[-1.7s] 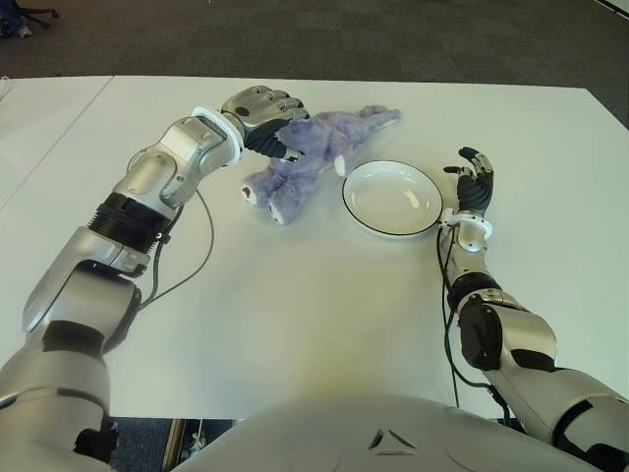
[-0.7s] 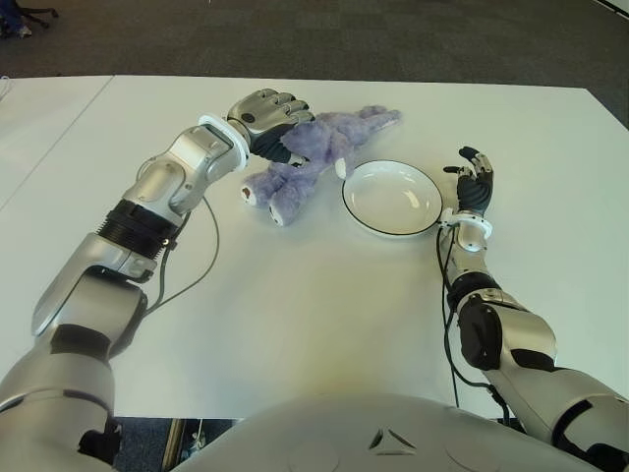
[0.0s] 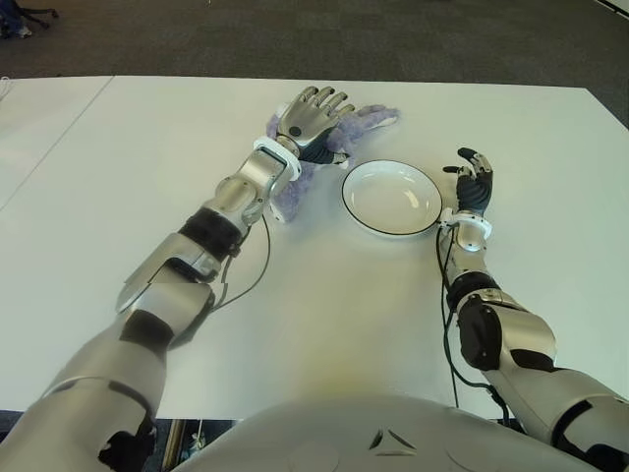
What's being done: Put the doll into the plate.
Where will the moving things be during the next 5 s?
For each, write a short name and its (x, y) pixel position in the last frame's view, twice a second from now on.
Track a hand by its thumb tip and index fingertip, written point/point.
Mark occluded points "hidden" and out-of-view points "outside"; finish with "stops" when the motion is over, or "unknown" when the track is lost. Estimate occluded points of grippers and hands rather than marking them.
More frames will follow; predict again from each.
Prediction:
left robot hand: (349, 157)/(354, 108) (349, 153)/(353, 102) (349, 152)/(351, 99) (341, 158)/(344, 105) (329, 160)/(337, 108) (315, 165)/(325, 112) (309, 163)/(323, 108) (309, 166)/(325, 112) (313, 169)/(329, 117) (320, 170)/(334, 121) (315, 163)/(328, 114)

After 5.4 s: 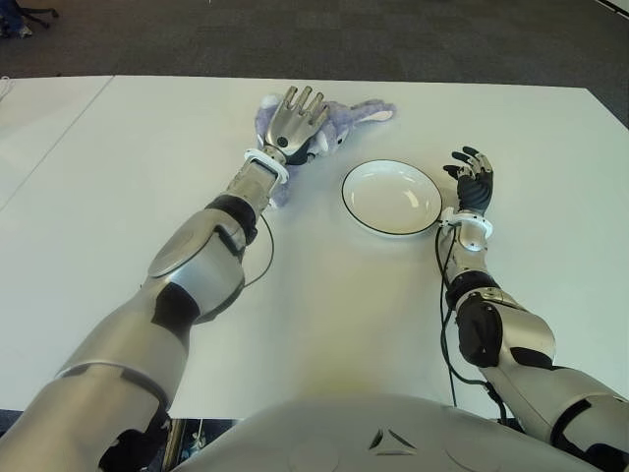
left robot hand: (313, 156)/(328, 109) (310, 146)/(320, 104) (308, 136)/(315, 108) (306, 131)/(314, 106) (304, 128)/(310, 102) (306, 131)/(307, 94) (308, 134)/(304, 88) (298, 144)/(298, 94) (295, 148)/(297, 100) (294, 153)/(298, 107) (297, 157)/(303, 115)

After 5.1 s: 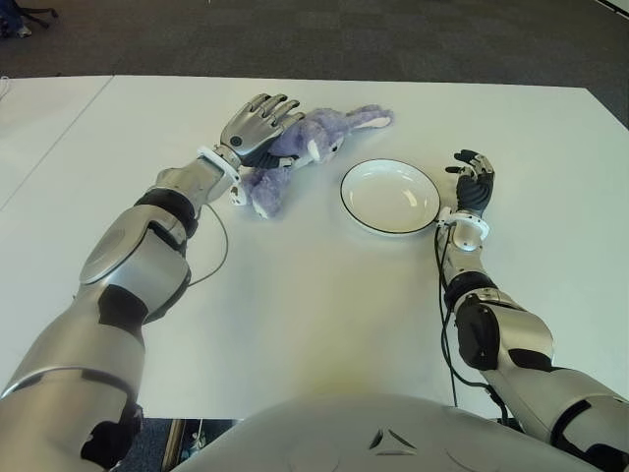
purple plush rabbit: (296, 150) (297, 150) (298, 150) (298, 150) (297, 149) (295, 148) (293, 147) (293, 147) (293, 147) (292, 147) (280, 149)
left robot hand: (298, 158)/(304, 116) (315, 168)/(323, 124) (332, 177)/(342, 131) (342, 182)/(353, 134) (342, 178)/(356, 131) (328, 168)/(345, 125) (313, 158)/(331, 120) (313, 154)/(329, 116) (311, 154)/(324, 117) (307, 148)/(315, 121) (296, 138)/(298, 116)

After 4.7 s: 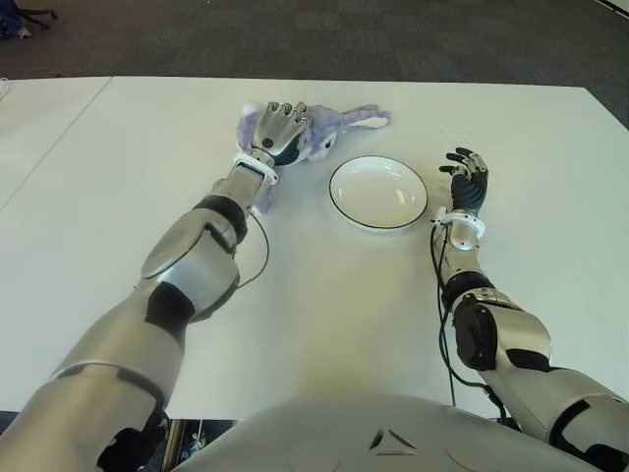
purple plush rabbit: (290, 147) (273, 150) (270, 150) (273, 148) (279, 141) (303, 109) (333, 76) (349, 66) (367, 67) (385, 91) (386, 120)
left robot hand: (303, 146)/(309, 121) (291, 133)/(291, 112) (289, 130)/(288, 110) (292, 123)/(293, 104) (299, 109)/(301, 92) (325, 72)/(328, 54) (353, 38)/(359, 19) (371, 29)/(379, 9) (388, 29)/(396, 11) (404, 55)/(412, 39) (403, 90)/(410, 75)

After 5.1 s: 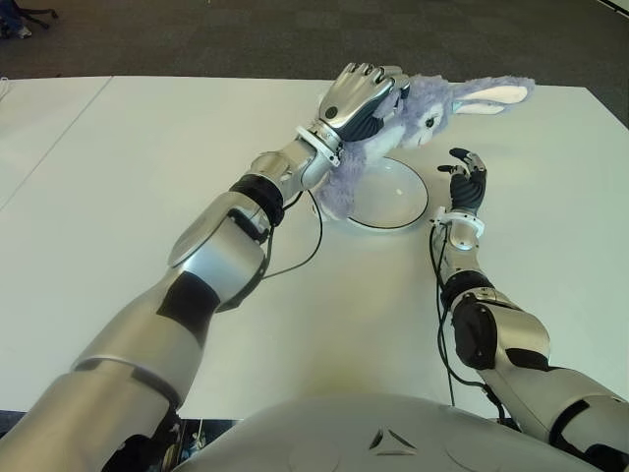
purple plush rabbit: (385, 126) (378, 143) (370, 152) (371, 157) (371, 162) (373, 173) (374, 185) (373, 188) (371, 189) stops
white plate with dark rim: (378, 193) (378, 193) (378, 193) (378, 193) (378, 193) (378, 198) (378, 203) (378, 204) (377, 205) (375, 205) (371, 206)
left robot hand: (402, 96)/(409, 83) (391, 117)/(398, 103) (383, 130)/(389, 116) (385, 137)/(392, 123) (387, 144)/(395, 130) (395, 165)/(404, 149) (403, 186)/(414, 167) (404, 191)/(414, 173) (401, 192)/(411, 175) (400, 198)/(412, 173) (409, 219)/(423, 161)

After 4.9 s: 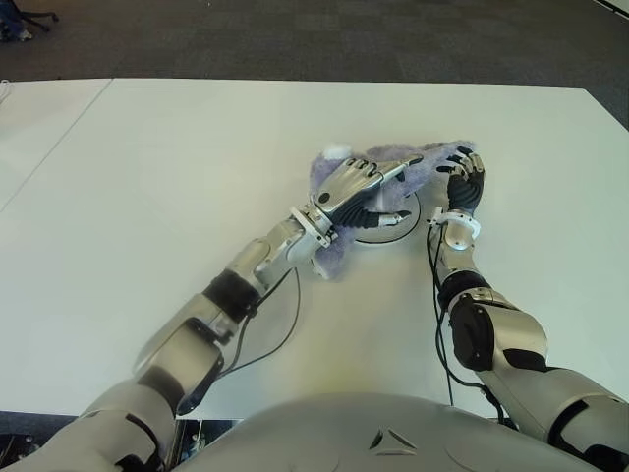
left robot hand: (410, 213)/(423, 158) (405, 239)/(422, 172) (400, 265)/(422, 185) (386, 238)/(409, 154) (341, 141)/(354, 29) (223, 21)/(221, 0) (187, 14)/(179, 0) (165, 13)/(142, 0) (217, 76)/(189, 64) (277, 153)/(253, 144) (280, 155)/(259, 146)

